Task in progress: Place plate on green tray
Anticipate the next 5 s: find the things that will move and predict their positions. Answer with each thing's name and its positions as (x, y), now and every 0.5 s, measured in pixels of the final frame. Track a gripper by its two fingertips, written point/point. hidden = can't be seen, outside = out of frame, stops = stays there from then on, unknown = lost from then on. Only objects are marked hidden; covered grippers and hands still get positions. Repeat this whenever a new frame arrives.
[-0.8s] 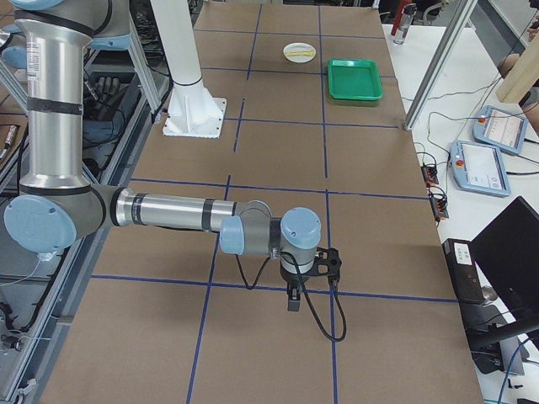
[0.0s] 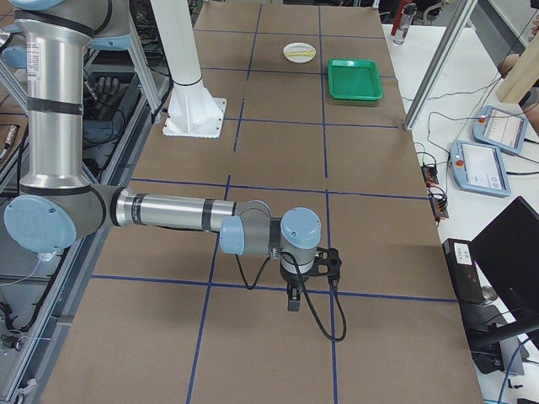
white plate with yellow utensil: (300, 52) (300, 52) (300, 52) (300, 52) (300, 52) (295, 48) (293, 43) (296, 35) (322, 39) (337, 53) (351, 67)
right gripper: outside outside outside (301, 45)/(301, 41) (298, 48)/(298, 45) (295, 42)/(295, 40) (293, 36)/(294, 33) (295, 29)/(295, 27) (317, 33)/(319, 32) (329, 46)/(331, 45) (342, 60)/(344, 58)

